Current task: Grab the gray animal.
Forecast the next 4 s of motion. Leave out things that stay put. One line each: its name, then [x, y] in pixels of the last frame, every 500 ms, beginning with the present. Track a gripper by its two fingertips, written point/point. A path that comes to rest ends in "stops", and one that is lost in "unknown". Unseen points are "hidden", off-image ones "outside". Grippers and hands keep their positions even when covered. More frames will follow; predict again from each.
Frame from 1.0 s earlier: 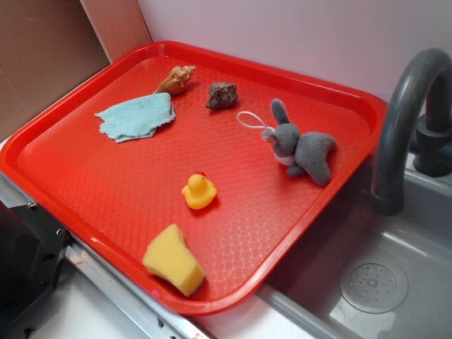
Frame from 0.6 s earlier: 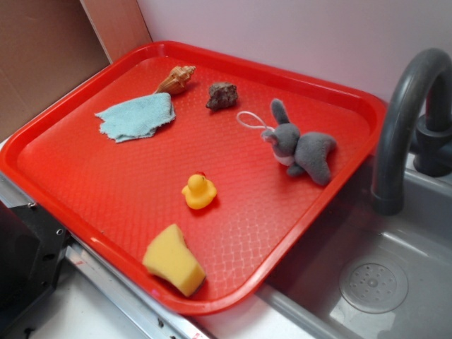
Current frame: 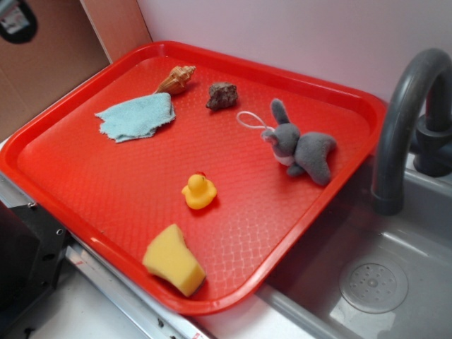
gray plush bunny: [299, 147] [299, 147] [299, 147] [299, 147] [302, 145] [308, 142] [313, 142] [275, 125] [160, 48]
robot's right gripper: [27, 3]/[38, 26] [166, 34]/[157, 63] [239, 68]/[226, 100] [272, 100]/[260, 132] [298, 138]/[285, 169] [313, 146]/[299, 177] [319, 150]/[311, 173] [262, 134]/[265, 157] [132, 53]/[152, 61]

